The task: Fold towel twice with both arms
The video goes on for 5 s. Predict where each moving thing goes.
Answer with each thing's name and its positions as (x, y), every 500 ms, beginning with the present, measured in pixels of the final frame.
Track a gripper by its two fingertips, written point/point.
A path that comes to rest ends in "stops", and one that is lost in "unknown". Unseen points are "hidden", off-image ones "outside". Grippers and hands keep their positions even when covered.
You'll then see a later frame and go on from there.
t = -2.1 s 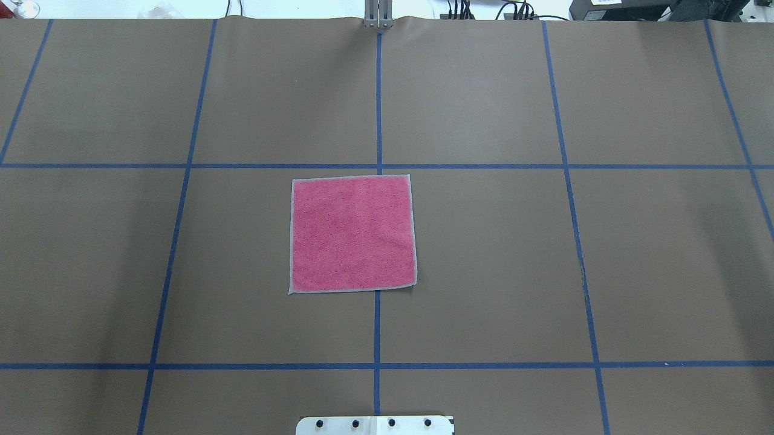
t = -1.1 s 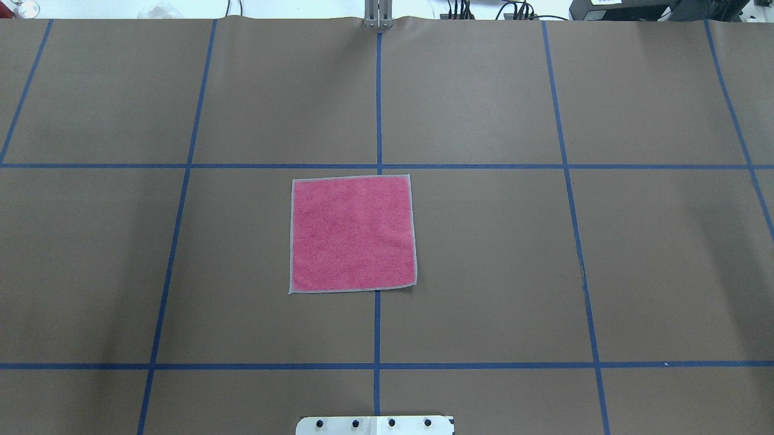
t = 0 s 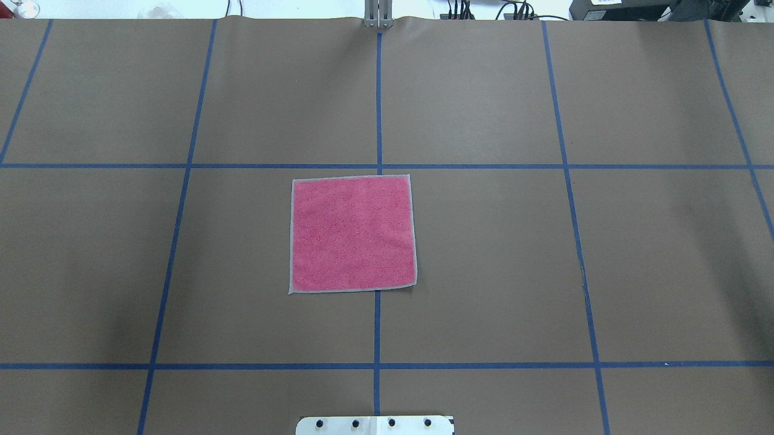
robot's left gripper: outside outside (9, 127)/(40, 148) (108, 149)/(142, 157) (210, 184)/(248, 184) (244, 214)/(283, 208) (250, 220)/(289, 214) stops
robot's right gripper: outside outside (667, 144)/(707, 135) (562, 157)/(604, 158) (472, 181)/(514, 190) (426, 201)/(467, 221) (414, 231)/(448, 260) (400, 255)/(430, 283) (401, 260)/(424, 283) (402, 267)/(422, 287) (403, 273)/(417, 288)

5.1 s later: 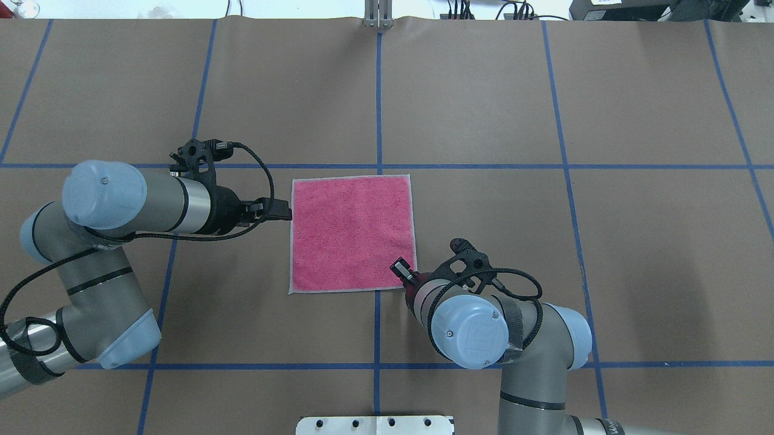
robot's left gripper: (251, 221)/(290, 215) (251, 221)/(290, 215) (251, 221)/(290, 215) (252, 224)/(291, 218) (269, 253)/(308, 245) (284, 270)/(315, 263) (283, 275)/(313, 259) (284, 277)/(313, 260) (288, 286)/(317, 270) (290, 294)/(320, 279) (292, 294)/(319, 280)
robot's right gripper: (404, 273)/(417, 287) (408, 273)/(419, 285) (413, 279)/(413, 279) (413, 275)/(413, 275) stops

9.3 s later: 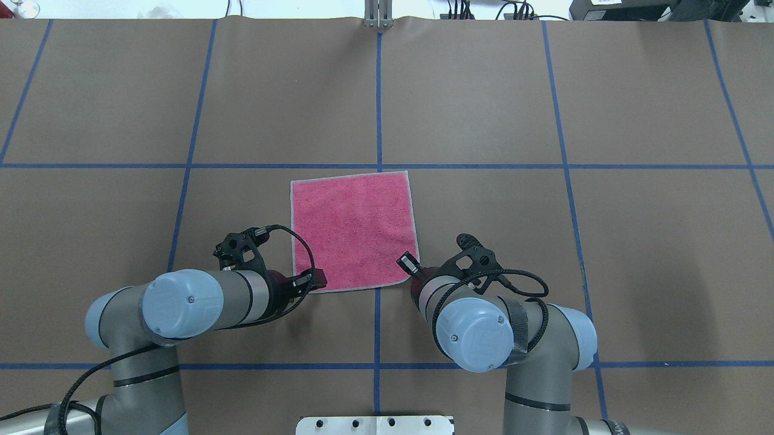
robot's left gripper: (293, 295)/(322, 282) (299, 293)/(328, 280) (298, 292)/(327, 279) (301, 289)/(328, 276) (308, 282)/(329, 272) (309, 281)/(330, 271) (312, 279)/(325, 273) (318, 276)/(318, 276) (323, 275)/(324, 275) (325, 271)/(325, 271) (318, 246)/(318, 245)
robot's right gripper: (415, 271)/(415, 271) (415, 271)/(415, 271) (415, 271)/(415, 271) (415, 271)/(415, 271) (415, 270)/(415, 270) (415, 269)/(415, 269) (415, 269)/(415, 269) (416, 268)/(416, 268) (416, 263)/(416, 263) (415, 266)/(415, 266) (421, 243)/(421, 243)

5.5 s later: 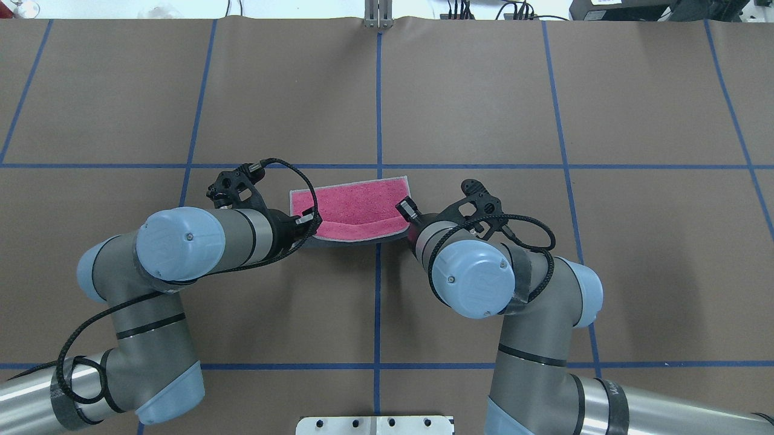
robot's left gripper: (312, 229)/(313, 229) (320, 213)/(320, 213) (317, 201)/(318, 201) (318, 203)/(319, 203) (313, 198)/(313, 198) (308, 192)/(311, 190) (285, 178)/(316, 162) (285, 182)/(324, 165) (285, 171)/(325, 154) (268, 203)/(302, 184) (282, 221)/(308, 196)
robot's right gripper: (415, 220)/(415, 220) (412, 199)/(412, 199) (407, 188)/(407, 188) (402, 187)/(402, 187) (403, 186)/(403, 186) (395, 173)/(401, 180) (382, 137)/(405, 166) (386, 142)/(422, 172) (425, 147)/(467, 167) (452, 144)/(497, 158) (460, 144)/(505, 157)

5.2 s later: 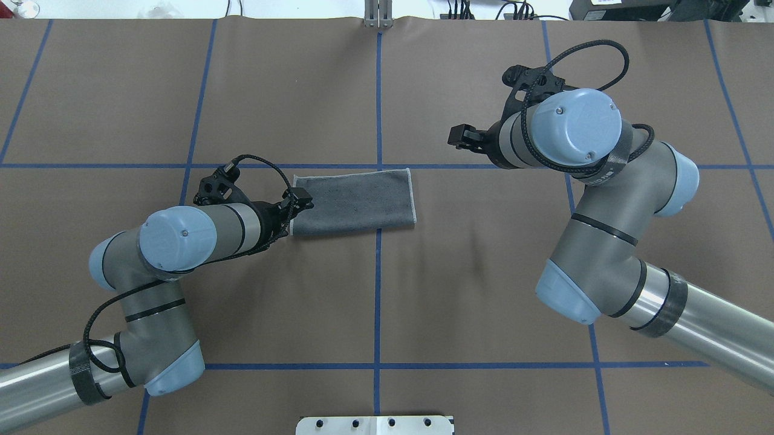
pink and gray towel: (352, 203) (352, 203) (352, 203) (352, 203) (352, 203) (354, 202) (356, 202) (379, 197) (397, 191) (401, 188) (403, 187)
robot's left gripper: (286, 230)/(310, 204) (289, 238)/(310, 215) (292, 234)/(307, 218) (291, 233)/(303, 221) (293, 232)/(303, 222) (296, 230)/(303, 224) (306, 220)/(307, 220) (356, 202)/(356, 202) (396, 191)/(396, 191) (415, 178)/(415, 177) (414, 163)/(415, 162)

